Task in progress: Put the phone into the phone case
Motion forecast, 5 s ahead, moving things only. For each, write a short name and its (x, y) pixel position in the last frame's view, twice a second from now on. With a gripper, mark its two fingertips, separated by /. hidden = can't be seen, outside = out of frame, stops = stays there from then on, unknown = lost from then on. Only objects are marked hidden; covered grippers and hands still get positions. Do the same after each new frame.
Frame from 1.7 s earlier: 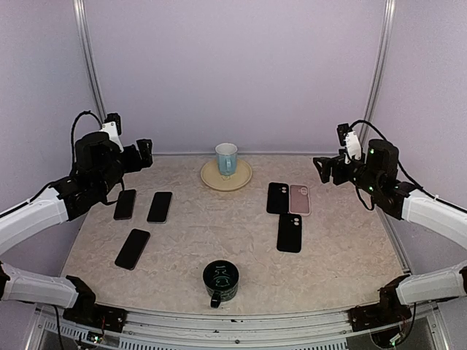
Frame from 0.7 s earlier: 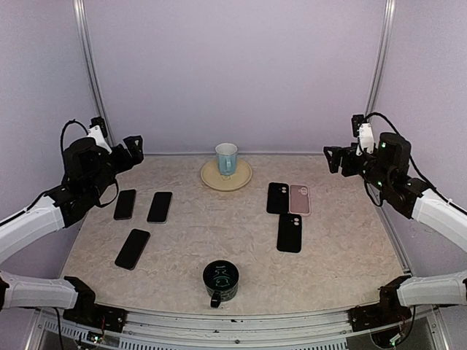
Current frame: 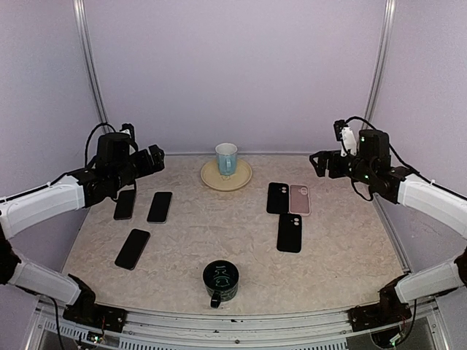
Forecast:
black phone case: (290, 233) (290, 233) (290, 233) (290, 233) (290, 233) (290, 233) (290, 233) (289, 233) (280, 231) (267, 226) (263, 224)
robot's left gripper: (136, 162)/(162, 153) (142, 177)/(169, 170) (148, 193)/(173, 188) (150, 208)/(175, 203) (148, 211)/(173, 205) (147, 213)/(172, 206) (147, 210)/(172, 203) (145, 201)/(170, 193) (145, 200)/(169, 192) (143, 197)/(167, 188) (142, 195)/(166, 186)
robot's right gripper: (311, 158)/(336, 156) (304, 167)/(327, 166) (302, 168)/(325, 167) (301, 170)/(324, 169) (298, 174)/(321, 173) (296, 180)/(318, 180) (289, 217)/(311, 216) (286, 240)/(309, 237) (273, 250)/(294, 244) (248, 247)/(267, 239) (239, 246)/(257, 239)

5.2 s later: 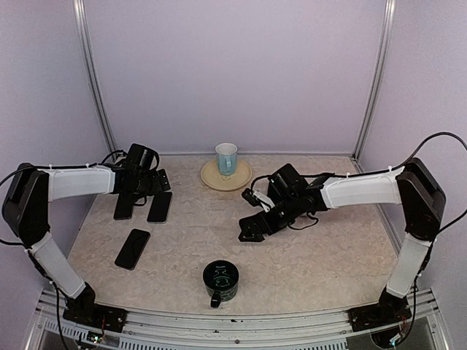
black phone with silver edge: (160, 207) (160, 207) (160, 207) (160, 207) (160, 207) (160, 207) (160, 207) (160, 207) (162, 207) (171, 209) (183, 209)
black phone case: (263, 224) (263, 224) (263, 224) (262, 224) (259, 225) (252, 226) stops
robot's left gripper: (141, 192)/(166, 183) (140, 189)/(165, 180) (141, 189)/(165, 180) (142, 191)/(167, 182) (143, 198)/(168, 190) (143, 201)/(168, 196) (148, 205)/(172, 204) (149, 206)/(172, 206) (154, 205)/(172, 205) (161, 205)/(179, 206) (177, 206)/(195, 209)
robot's right gripper: (240, 240)/(258, 231) (261, 223)/(280, 218) (268, 224)/(289, 221) (270, 225)/(291, 222) (265, 228)/(285, 225) (258, 236)/(277, 232) (261, 221)/(279, 214) (262, 220)/(280, 212) (262, 219)/(280, 211) (258, 210)/(276, 205) (251, 208)/(269, 206)

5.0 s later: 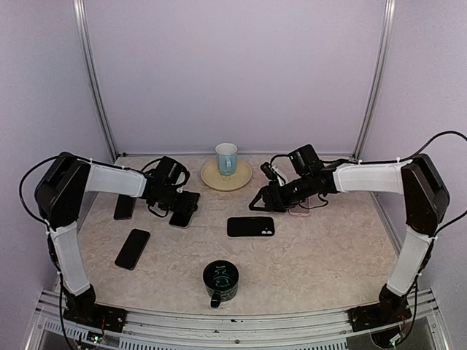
black phone with silver edge: (185, 209) (201, 203) (217, 200) (226, 205) (229, 207) (232, 209) (242, 209) (256, 192) (261, 180) (260, 174) (258, 171)
robot's left gripper: (178, 205)/(195, 208) (195, 197)/(212, 203) (211, 191)/(227, 202) (221, 196)/(235, 211) (226, 198)/(240, 215) (226, 199)/(240, 216) (218, 184)/(239, 204) (208, 166)/(228, 172) (222, 176)/(235, 172) (239, 178)/(245, 170) (248, 172)/(249, 166)
robot's right gripper: (251, 207)/(268, 206) (244, 194)/(261, 197) (243, 193)/(256, 198) (240, 191)/(251, 197) (240, 194)/(245, 198) (241, 197)/(242, 198) (252, 200)/(253, 201) (271, 182)/(271, 183) (278, 170)/(279, 170) (277, 164)/(278, 164) (276, 164)/(276, 164)

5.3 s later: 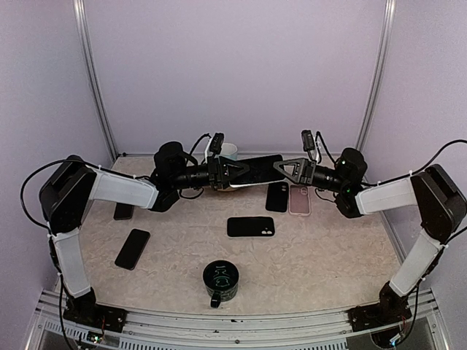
black phone with silver edge: (257, 171) (255, 172) (246, 182) (239, 192) (239, 203) (241, 210) (242, 215) (246, 218) (248, 219) stops
robot's left gripper: (248, 172)/(249, 169) (248, 171)/(248, 171) (238, 184)/(239, 183) (231, 192)/(232, 191) (234, 202)/(235, 201) (235, 209)/(236, 208) (237, 213)/(237, 212) (241, 215)/(242, 214) (242, 216)/(243, 215) stops
robot's right gripper: (274, 165)/(274, 165) (272, 166)/(272, 167) (270, 168)/(275, 172) (272, 182)/(282, 186) (271, 194)/(284, 199) (268, 207)/(282, 212) (263, 214)/(278, 219) (262, 216)/(277, 222) (261, 219)/(277, 225) stops

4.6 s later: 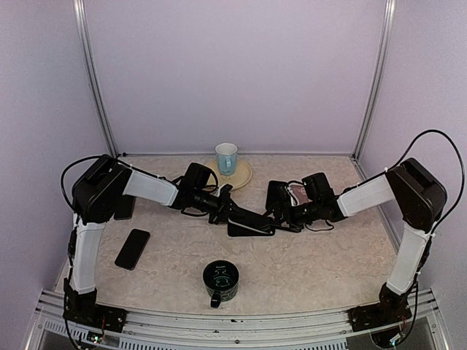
black phone with silver edge: (250, 219) (250, 219) (251, 220) (251, 220) (251, 221) (252, 221) (253, 219) (254, 217) (255, 215) (255, 213) (255, 211)
black phone case: (251, 227) (250, 226) (250, 226) (250, 226) (250, 226) (250, 227) (252, 225) (254, 224) (255, 223) (255, 219) (256, 215)
robot's left gripper: (244, 218)/(245, 217) (246, 218)/(246, 217) (247, 219)/(248, 218) (247, 219)/(248, 218) (246, 220)/(247, 219) (246, 220)/(247, 219) (247, 216)/(248, 215) (248, 215)/(249, 214) (250, 214)/(250, 213) (250, 213)/(251, 212) (251, 210)/(251, 209)
robot's right gripper: (259, 221)/(275, 227) (258, 221)/(274, 227) (258, 221)/(274, 227) (258, 220)/(274, 227) (259, 220)/(274, 227) (260, 219)/(274, 226) (261, 218)/(275, 226) (262, 217)/(270, 225) (263, 219)/(266, 226) (264, 217)/(265, 222) (265, 215)/(265, 217)

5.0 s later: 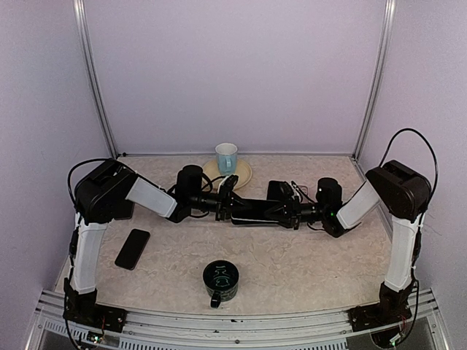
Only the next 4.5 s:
black phone with silver edge: (255, 211) (256, 213) (256, 212) (257, 209) (259, 210) (260, 209) (260, 208) (259, 207) (259, 206) (263, 199)
black phone case: (256, 214) (256, 216) (256, 214) (257, 211) (259, 211) (260, 211) (260, 209) (259, 208) (259, 207) (263, 201)
robot's left gripper: (251, 211)/(251, 209) (248, 214)/(250, 207) (235, 206)/(240, 198) (228, 204)/(236, 194) (236, 202)/(241, 191) (242, 202)/(244, 195) (243, 201)/(244, 196) (242, 200)/(243, 198) (242, 198)/(243, 197) (241, 197)/(245, 190)
robot's right gripper: (265, 214)/(265, 217) (265, 215)/(265, 217) (266, 215)/(266, 217) (268, 211)/(267, 212) (270, 212)/(270, 213) (271, 212)/(271, 213) (271, 210)/(271, 211) (270, 210)/(270, 210) (270, 208)/(271, 209) (274, 202)/(274, 202)

